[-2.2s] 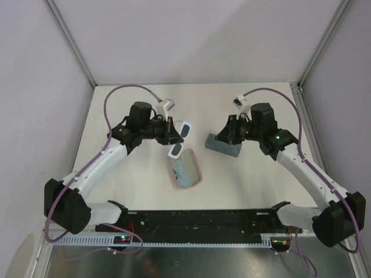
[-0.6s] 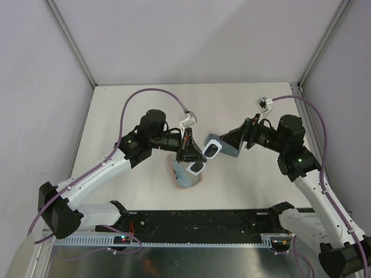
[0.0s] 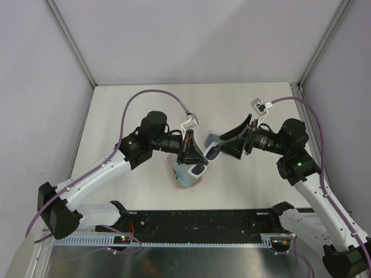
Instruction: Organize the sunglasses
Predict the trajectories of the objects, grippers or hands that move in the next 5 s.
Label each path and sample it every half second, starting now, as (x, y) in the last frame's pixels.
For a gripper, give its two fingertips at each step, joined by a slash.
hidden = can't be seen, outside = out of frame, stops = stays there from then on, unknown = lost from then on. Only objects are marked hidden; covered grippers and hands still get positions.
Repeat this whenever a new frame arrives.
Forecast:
robot's left gripper: (208, 162)/(208, 162) (210, 162)/(210, 162) (195, 141)/(199, 152) (186, 154)/(193, 156) (189, 168)/(196, 163) (200, 160)/(203, 149) (208, 161)/(209, 150) (211, 155)/(210, 146) (210, 153)/(209, 148) (211, 157)/(211, 155) (211, 162)/(212, 161)
robot's right gripper: (216, 146)/(220, 137) (210, 146)/(211, 145) (213, 146)/(214, 145) (215, 143)/(216, 142) (214, 145)/(214, 144) (210, 151)/(211, 149) (207, 152)/(208, 150) (206, 152)/(206, 151) (207, 146)/(207, 146) (208, 143)/(209, 142) (208, 142)/(209, 141)

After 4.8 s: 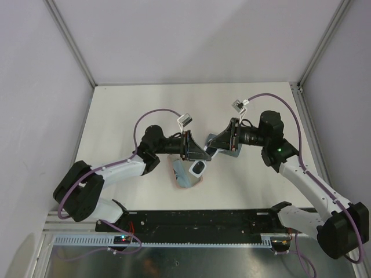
white sunglasses: (204, 159) (204, 159) (194, 155) (183, 156) (176, 162) (173, 167) (173, 169) stops
pink glasses case: (186, 169) (186, 169) (186, 169) (186, 169) (186, 169) (185, 169) (180, 171) (179, 171) stops
robot's left gripper: (211, 159)/(212, 158) (210, 163)/(210, 163) (206, 160)/(207, 160) (181, 163)/(183, 162) (178, 165)/(180, 163) (176, 168)/(177, 167) (175, 172)/(177, 171) (177, 172)/(179, 171) stops
robot's right gripper: (208, 143)/(208, 142) (208, 142)/(209, 141) (207, 140)/(214, 135) (211, 139)/(221, 138) (201, 161)/(212, 160) (194, 165)/(204, 164) (188, 164)/(201, 162) (187, 166)/(196, 168) (181, 168)/(187, 173) stops

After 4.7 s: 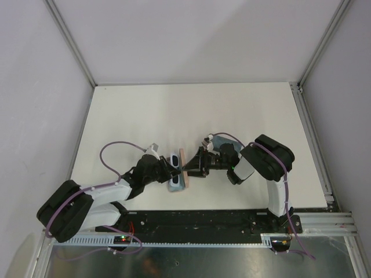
robot's left gripper: (177, 172)/(179, 171) (174, 175)/(181, 171) (168, 171)/(175, 167) (165, 172)/(168, 170) (169, 169)/(169, 169) (173, 168)/(174, 168) (173, 165)/(173, 165) (174, 169)/(174, 169) (166, 171)/(172, 169) (160, 171)/(165, 169) (160, 172)/(161, 172)

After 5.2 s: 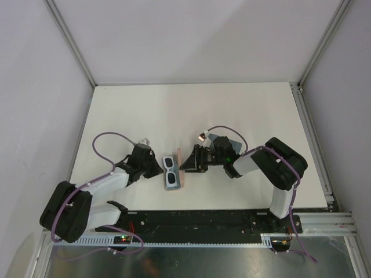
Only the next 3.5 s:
robot's left gripper: (161, 171)/(162, 171) (163, 168)/(163, 168) (167, 169)/(167, 169) (163, 165)/(163, 165) (168, 163)/(168, 163) (157, 149)/(161, 148) (128, 147)/(143, 143) unknown
robot's right gripper: (180, 168)/(185, 170) (176, 165)/(179, 166) (171, 167)/(174, 167) (176, 164)/(179, 164) (182, 163)/(184, 163) (205, 153)/(220, 150) (255, 144)/(275, 146) unknown

